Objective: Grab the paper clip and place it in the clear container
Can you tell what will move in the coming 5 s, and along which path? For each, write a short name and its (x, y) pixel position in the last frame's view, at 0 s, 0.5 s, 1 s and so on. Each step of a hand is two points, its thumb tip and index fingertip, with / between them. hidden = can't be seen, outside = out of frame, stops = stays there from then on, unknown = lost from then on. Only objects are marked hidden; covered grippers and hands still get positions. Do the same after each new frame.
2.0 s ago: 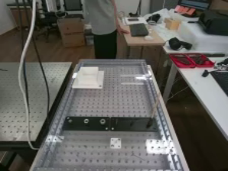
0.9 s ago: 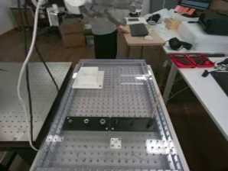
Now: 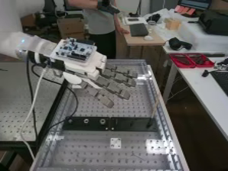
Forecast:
white and grey five-fingered robot hand: (109, 73)/(137, 75) (107, 93)/(133, 94) (107, 114)/(120, 114) (113, 123)/(123, 122) (119, 131)/(126, 130) (122, 135)/(128, 133) (124, 136)/(129, 135) (125, 136)/(130, 135) (126, 138)/(131, 137) (126, 140)/(131, 139) (127, 141)/(131, 140)
human hand, in black glove on the left: (115, 7)/(120, 11) (113, 16)/(118, 19) (114, 21)/(119, 23) (118, 25)/(123, 27) (121, 29)/(126, 31) (122, 32)/(127, 34) (123, 33)/(128, 35) (123, 33)/(128, 35) (123, 35)/(128, 36) (123, 36)/(128, 37) (123, 36)/(128, 38)
human hand, bare on the right: (120, 34)/(129, 33) (120, 34)/(128, 33) (113, 32)/(120, 33) outside outside outside outside outside outside outside outside

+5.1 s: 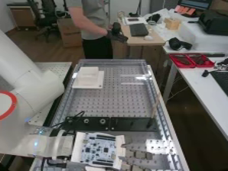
white and grey five-fingered robot hand: (127, 141)/(131, 140) (126, 138)/(130, 137) (118, 93)/(123, 90) (116, 54)/(122, 51) (127, 40)/(133, 36) (132, 52)/(139, 49) (137, 64)/(145, 62) (137, 66)/(146, 63) (137, 68)/(146, 65) (133, 41)/(149, 34) (128, 36)/(153, 28)
human hand, in black glove on the left: (123, 36)/(128, 38) (123, 32)/(128, 33) (119, 7)/(124, 7) (120, 3)/(125, 3) (123, 3)/(128, 4) (126, 9)/(132, 11) (131, 14)/(138, 15) (129, 11)/(135, 12) (126, 7)/(131, 8) (123, 0)/(128, 0) outside
human hand, bare on the right: outside outside (114, 32)/(121, 32) (115, 32)/(123, 33) outside outside (118, 32)/(123, 33) (120, 30)/(126, 30) (122, 28)/(129, 28) outside outside

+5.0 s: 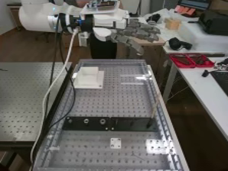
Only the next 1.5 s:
white and grey five-fingered robot hand: (128, 36)/(153, 28) (123, 37)/(147, 30) (120, 36)/(148, 28) (119, 35)/(148, 26)

